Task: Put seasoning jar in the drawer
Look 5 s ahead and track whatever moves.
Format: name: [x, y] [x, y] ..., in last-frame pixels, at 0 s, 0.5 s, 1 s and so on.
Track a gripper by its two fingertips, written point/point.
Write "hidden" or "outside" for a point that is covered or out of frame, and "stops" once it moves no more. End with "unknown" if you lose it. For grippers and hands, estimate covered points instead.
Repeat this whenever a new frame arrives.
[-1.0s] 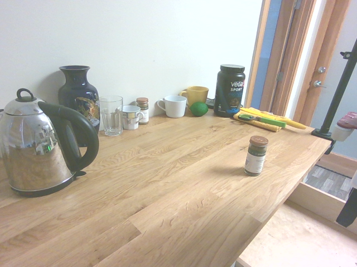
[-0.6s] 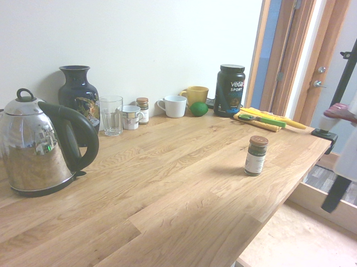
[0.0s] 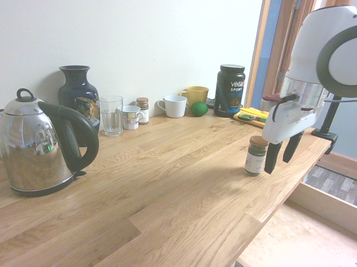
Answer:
seasoning jar with copper lid and green contents: [256, 156] [256, 156] [258, 157] [256, 157] [254, 156] [266, 145] [315, 175] [326, 211] [327, 244] [324, 255] [324, 258]
robot gripper: [268, 172]/[286, 161] [247, 170]/[266, 160] [245, 171]/[263, 162] [245, 171]/[261, 162] [244, 170]/[258, 162] [254, 161]/[267, 154] [304, 194]/[313, 183] [316, 229]/[323, 217] [318, 260]/[323, 248] [313, 266]/[321, 256] [309, 266]/[323, 252]

